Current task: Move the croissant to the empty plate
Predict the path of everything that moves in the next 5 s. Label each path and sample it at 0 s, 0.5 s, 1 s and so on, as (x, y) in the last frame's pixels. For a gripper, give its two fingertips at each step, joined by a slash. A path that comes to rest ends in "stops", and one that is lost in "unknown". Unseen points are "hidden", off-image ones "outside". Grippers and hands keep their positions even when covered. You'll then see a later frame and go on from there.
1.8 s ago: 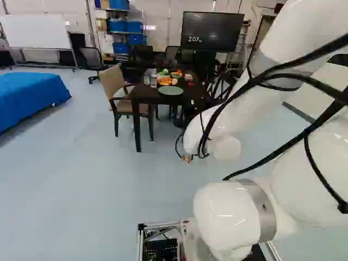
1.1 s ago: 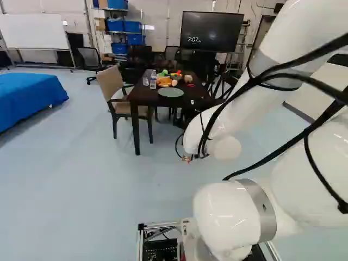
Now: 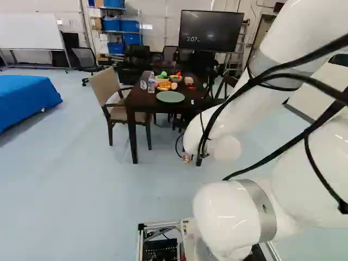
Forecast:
golden croissant: (164, 85) (163, 86) (163, 87) (163, 89) (165, 91) (172, 93) (173, 95) (174, 98) (174, 100) (175, 102) (176, 104)

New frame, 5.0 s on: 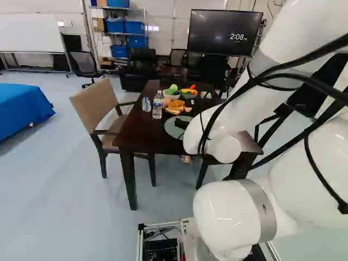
robot's right gripper: (180, 120)/(203, 119) (180, 120)/(203, 119) (180, 113)/(203, 113) (180, 103)/(203, 103) (179, 97)/(201, 98) (178, 97)/(199, 98) (177, 97)/(197, 97) (176, 95)/(196, 95) (174, 92)/(193, 93) stops

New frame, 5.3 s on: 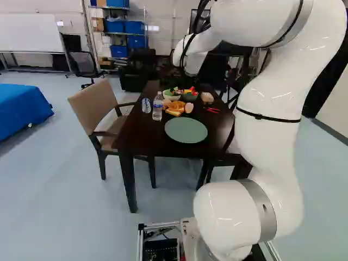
robot's right gripper: (173, 93)/(192, 94) (173, 97)/(192, 98) (172, 97)/(190, 97) (172, 97)/(190, 97) (172, 96)/(190, 98) (172, 95)/(190, 100) (173, 94)/(189, 103) (175, 95)/(188, 106) (177, 96)/(187, 108) (179, 96)/(184, 109) (181, 96)/(182, 109)

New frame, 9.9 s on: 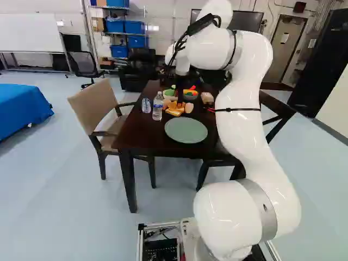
golden croissant: (176, 105) (176, 105) (176, 105) (176, 105) (176, 105) (176, 105) (176, 105) (177, 105) (177, 100) (177, 96) (180, 94)
robot's right gripper: (177, 99)/(178, 110) (177, 100)/(178, 110) (177, 101)/(178, 109) (177, 102)/(178, 109) (177, 103)/(178, 109) (177, 103)/(178, 109) (177, 103)/(178, 109) (177, 102)/(178, 108) (177, 97)/(178, 103) (178, 92)/(178, 98) (181, 91)/(182, 97)

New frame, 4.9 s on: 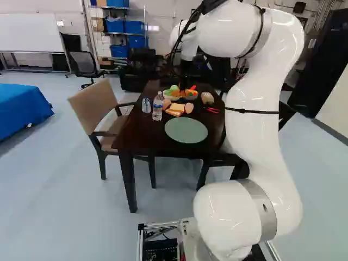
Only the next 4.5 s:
golden croissant: (179, 94) (183, 96) (186, 99) (189, 102) (190, 106) (191, 111) (191, 116) (191, 122) (191, 127) (191, 127)
robot's right gripper: (180, 91)/(181, 97) (184, 93)/(185, 99) (187, 96)/(187, 102) (189, 98)/(190, 105) (192, 101)/(193, 109) (192, 107)/(193, 114) (191, 113)/(192, 119) (190, 119)/(192, 125) (190, 115)/(193, 126) (190, 114)/(193, 126)

